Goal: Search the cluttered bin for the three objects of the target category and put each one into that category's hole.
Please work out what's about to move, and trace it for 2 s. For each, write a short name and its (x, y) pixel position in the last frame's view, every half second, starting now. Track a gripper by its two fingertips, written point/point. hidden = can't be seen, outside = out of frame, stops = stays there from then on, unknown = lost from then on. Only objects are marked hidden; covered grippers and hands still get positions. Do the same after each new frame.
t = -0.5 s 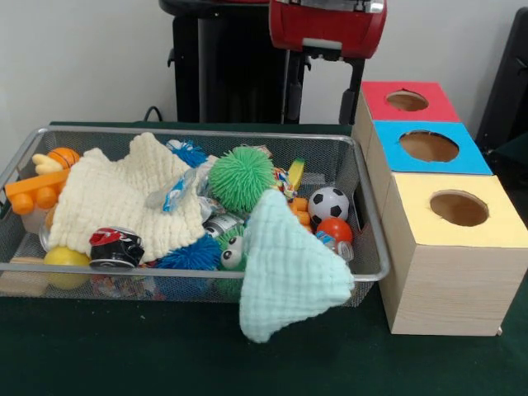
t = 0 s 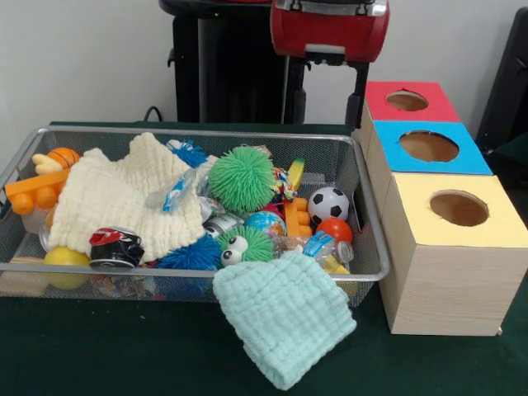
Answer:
gripper: (337, 127)/(297, 123) (284, 131)/(244, 127) (251, 139)/(215, 135) (285, 153)/(250, 150) (329, 152)/(295, 150)

